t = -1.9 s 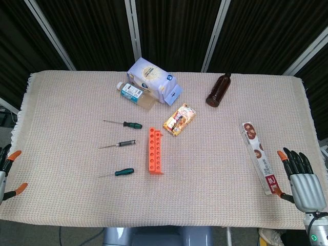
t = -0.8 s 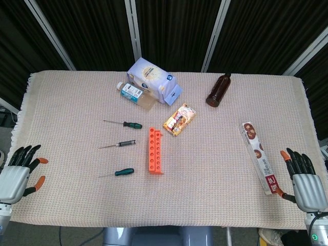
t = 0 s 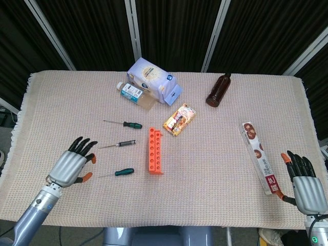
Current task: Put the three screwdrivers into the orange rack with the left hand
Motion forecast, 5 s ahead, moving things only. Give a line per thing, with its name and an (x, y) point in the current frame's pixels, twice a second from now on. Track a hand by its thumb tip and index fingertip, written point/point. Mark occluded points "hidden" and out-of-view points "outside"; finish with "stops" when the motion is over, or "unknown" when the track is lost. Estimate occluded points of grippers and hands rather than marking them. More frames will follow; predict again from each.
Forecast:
teal and black screwdriver: (120, 173) (120, 173) (120, 173) (120, 173) (121, 172) (122, 171) (128, 166) (140, 159) (151, 155) (155, 154) (154, 155)
left robot hand: (92, 173)/(94, 163) (116, 177)/(122, 165) (128, 175)/(132, 165) (128, 175)/(131, 168) (128, 175)/(130, 169) (129, 174)/(132, 168) (133, 169)/(136, 161) (140, 161)/(143, 151) (149, 156)/(151, 146) (153, 156)/(155, 146) (153, 156)/(155, 146)
right robot hand: (277, 191)/(282, 154) (276, 192)/(281, 155) (277, 194)/(282, 157) (277, 194)/(282, 157) (277, 195)/(282, 158) (277, 195)/(283, 158) (276, 194)/(282, 157) (278, 194)/(283, 157) (279, 193)/(285, 156) stops

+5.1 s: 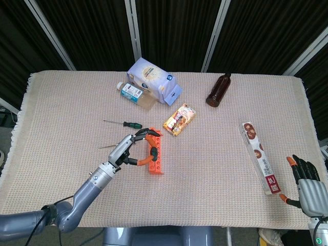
teal and black screwdriver: (154, 155) (154, 156) (153, 156) (153, 157) (154, 160) (151, 161) (151, 162) (152, 164) stops
left robot hand: (153, 156)/(154, 147) (153, 157)/(155, 147) (152, 158)/(153, 148) (152, 159)/(154, 149) (153, 163)/(154, 153) (150, 164)/(151, 155) (151, 166)/(152, 157) (151, 168)/(153, 159) (151, 169)/(152, 160) (149, 166)/(152, 157) (148, 168)/(151, 155)

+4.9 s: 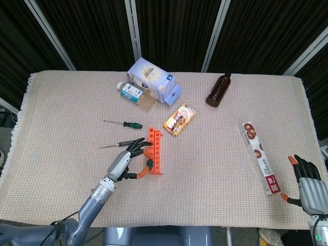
left robot hand: (148, 168)/(152, 159) (150, 169)/(150, 137) (122, 146)/(127, 138) (122, 148)/(124, 138) (125, 147)/(127, 137) (127, 146)/(130, 137) (128, 147)/(130, 139) (128, 147)/(130, 140) (128, 146)/(131, 140) (130, 146)/(132, 141) (133, 144)/(134, 138)

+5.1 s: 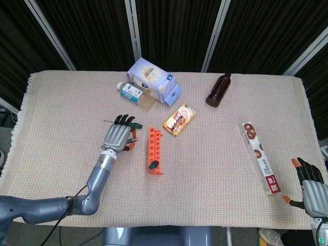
grey and silver screwdriver: (127, 142) (133, 134) (143, 136) (147, 139) (148, 141) (148, 144) (148, 145) (151, 149) stops
left robot hand: (134, 143)/(135, 137) (133, 135)/(133, 128) (142, 137)/(142, 129) (146, 139)/(146, 131) (147, 142)/(147, 134) (147, 144)/(148, 136) (148, 146)/(148, 138) (152, 150)/(152, 142) (152, 152)/(152, 145) stops

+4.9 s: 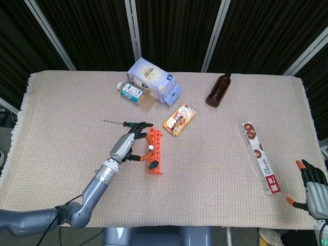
green and black screwdriver: (128, 125) (128, 125) (128, 125) (128, 125) (128, 125) (128, 125) (128, 124) (127, 124) (126, 124) (127, 120) (121, 108)
left robot hand: (152, 153)/(152, 145) (152, 154)/(152, 147) (151, 153)/(153, 131) (137, 140)/(141, 120) (124, 129)/(129, 118) (128, 127)/(133, 120) (135, 128)/(140, 122) (134, 128)/(137, 122) (133, 128)/(135, 122) (134, 125)/(137, 118) (122, 111)/(123, 103)
right robot hand: (286, 197)/(297, 161) (286, 197)/(297, 161) (287, 197)/(297, 160) (286, 196)/(296, 160) (285, 196)/(295, 159) (286, 197)/(297, 160) (289, 198)/(301, 161) (291, 198)/(304, 161) (292, 198)/(304, 161) (291, 198)/(304, 161) (289, 197)/(301, 161)

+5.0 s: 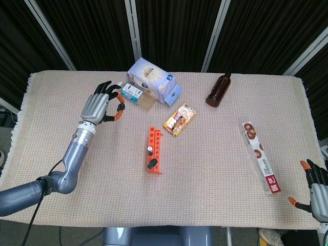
green and black screwdriver: (121, 108) (129, 114) (137, 119) (144, 121) (146, 122) (145, 122) (146, 124) (147, 127) (149, 130) (149, 131) (149, 132)
left robot hand: (122, 111)/(123, 103) (126, 116)/(128, 107) (134, 120)/(136, 111) (141, 122)/(143, 113) (143, 122)/(145, 114) (142, 122)/(145, 114) (143, 124)/(146, 116) (145, 127)/(148, 119) (147, 130)/(150, 123) (148, 132)/(151, 125) (148, 133)/(150, 126)

